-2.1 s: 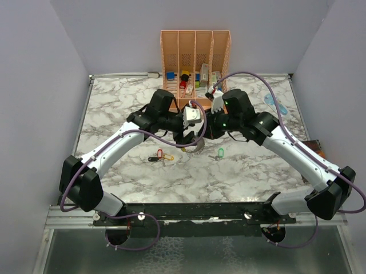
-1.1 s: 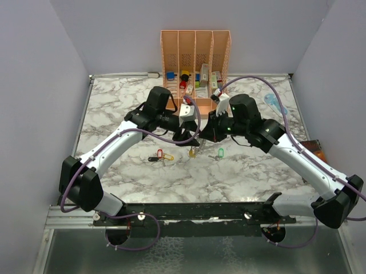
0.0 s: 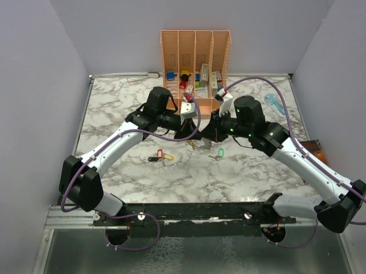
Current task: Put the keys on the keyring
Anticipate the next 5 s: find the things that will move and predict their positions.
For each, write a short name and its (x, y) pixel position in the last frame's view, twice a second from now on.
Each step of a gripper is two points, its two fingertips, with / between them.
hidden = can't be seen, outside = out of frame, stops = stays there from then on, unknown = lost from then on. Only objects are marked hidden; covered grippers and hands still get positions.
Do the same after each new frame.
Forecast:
large metal keyring with yellow grip: (203, 142) (203, 143) (199, 139) (193, 136) (188, 135) (186, 136) (184, 135) stops
key with yellow tag: (192, 144) (193, 143) (190, 143) hidden hidden (180, 141) (178, 141) (175, 139) stops
robot's left gripper: (201, 136)/(201, 137) (202, 136)/(202, 137) (202, 136)/(202, 137) (193, 131)/(194, 133) (191, 132)/(191, 134) (190, 133)/(190, 134) (187, 136)/(187, 137) (186, 133)/(186, 135) stops
robot's right gripper: (200, 134)/(200, 134) (203, 135)/(203, 135) (203, 136)/(204, 136) (203, 138)/(208, 136) (215, 141)/(222, 140) (221, 157)/(233, 156) (223, 160)/(231, 159) (218, 153)/(224, 151) (218, 153)/(221, 152) (223, 161)/(226, 160) (221, 161)/(225, 161)

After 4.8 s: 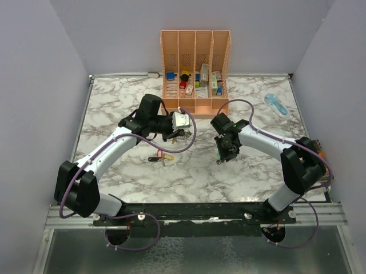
large metal keyring with yellow grip: (182, 134) (182, 134) (181, 135) (181, 134) (182, 134) (184, 135) (189, 137) (194, 140) hidden hidden hidden
key with green tag: (218, 158) (219, 160) (219, 160) (221, 158) (223, 152) (222, 146) (210, 146) (198, 145) hidden hidden hidden
robot's right gripper: (223, 161)/(226, 160) (218, 160)/(224, 160) (218, 161)/(223, 161) (222, 157)/(223, 157) (226, 153)/(227, 153) (221, 138)/(222, 138) (202, 134)/(203, 134) (197, 143)/(198, 142) (196, 133)/(197, 132) (192, 131)/(192, 130) (194, 133)/(194, 133)

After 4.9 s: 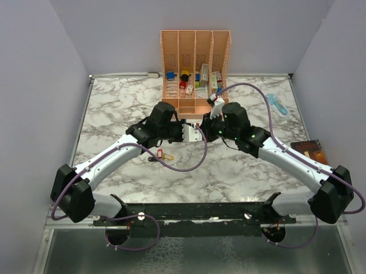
large metal keyring with yellow grip: hidden hidden hidden hidden hidden hidden hidden hidden (193, 141) (191, 147) (190, 148)
key with green tag: hidden hidden hidden hidden hidden hidden hidden hidden (198, 139) (195, 146) (194, 150)
robot's left gripper: (188, 131)/(188, 133) (188, 132)/(188, 133) (188, 133)/(188, 135) (188, 133)/(188, 135) (188, 134)/(188, 135) (188, 133)/(188, 135) (189, 134)/(189, 135) (191, 132)/(191, 134) (193, 139)/(193, 141) (193, 148)/(192, 149) (193, 150)/(192, 151)
robot's right gripper: (194, 133)/(194, 133) (191, 134)/(191, 133) (189, 132)/(190, 132) (189, 132)/(189, 132) (192, 131)/(193, 131) (193, 131)/(194, 131) (196, 133)/(197, 133) (201, 133)/(206, 131) (201, 133)/(202, 132) (196, 143)/(198, 139) (194, 148)/(196, 145)

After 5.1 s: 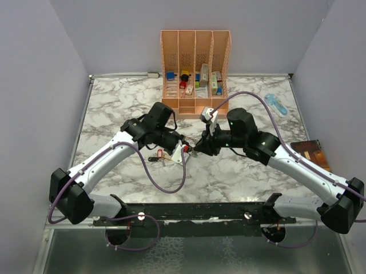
large metal keyring with yellow grip: (189, 148) (189, 148) (189, 148) (189, 150) (190, 149) (192, 147) (197, 148) (198, 147) (202, 144) stops
key with yellow tag: hidden hidden (188, 138) (187, 138) (187, 138) (189, 137) (193, 143) (194, 150) hidden hidden hidden
key with green tag: (193, 151) (193, 152) (192, 152) (194, 155) (194, 154) (195, 152) (198, 151) (199, 146) (200, 143) hidden hidden
robot's left gripper: (193, 149)/(192, 151) (193, 149)/(192, 151) (193, 149)/(192, 151) (193, 149)/(192, 151) (192, 150)/(191, 152) (194, 143)/(192, 146) (190, 131)/(188, 138) (198, 134)/(195, 141) (201, 136)/(198, 143) (201, 138)/(200, 141) (200, 137)/(200, 138)
robot's right gripper: (194, 148)/(195, 145) (193, 150)/(194, 147) (193, 150)/(193, 149) (193, 150)/(194, 149) (193, 150)/(193, 150) (195, 145)/(196, 144) (200, 142)/(201, 142) (202, 137)/(203, 137) (203, 137)/(204, 137) (202, 134)/(202, 134) (202, 134)/(202, 134)

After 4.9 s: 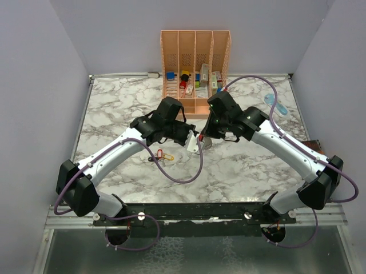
large metal keyring with yellow grip: (204, 143) (201, 144) (200, 144) (201, 143) (204, 147) (206, 150) (206, 149) (207, 148) (208, 147) (211, 148) (211, 147)
robot's left gripper: (200, 137)/(200, 138) (198, 139)/(198, 139) (196, 138)/(196, 139) (197, 135)/(197, 136) (198, 127)/(195, 139) (203, 127)/(200, 142) (203, 136)/(202, 149) (205, 136)/(205, 148) (205, 138)/(205, 146) (205, 139)/(205, 145) (205, 141)/(205, 142)
robot's right gripper: (202, 134)/(202, 134) (200, 136)/(201, 137) (199, 138)/(200, 138) (200, 137)/(200, 137) (204, 142)/(204, 143) stops

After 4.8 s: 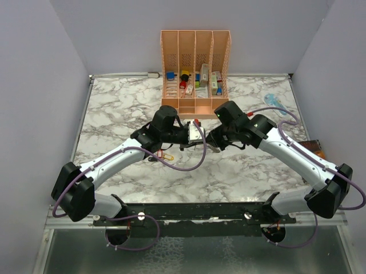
large metal keyring with yellow grip: (212, 146) (208, 149) (190, 164) (185, 170) (185, 170) (185, 170) (185, 171) (184, 173) (186, 167) (185, 152) (184, 146)
key with yellow tag: hidden hidden (186, 153) (185, 152) hidden hidden hidden hidden hidden (190, 146) (191, 144)
robot's left gripper: (205, 141)/(205, 143) (205, 141)/(205, 142) (202, 147)/(202, 147) (173, 123)/(173, 123) (150, 114)/(152, 117) (148, 117)/(151, 119) (148, 117)/(151, 120) (149, 118)/(151, 121) (153, 119)/(157, 124) (171, 123)/(174, 133) (178, 125)/(179, 139)
robot's right gripper: (206, 140)/(206, 141) (206, 140)/(206, 141) (214, 122)/(222, 135) (200, 132)/(214, 132) (177, 148)/(182, 143) (168, 158)/(170, 153) (171, 161)/(172, 156) (175, 158)/(176, 156) (181, 153)/(181, 152) (180, 141)/(181, 140) (181, 135)/(182, 135)

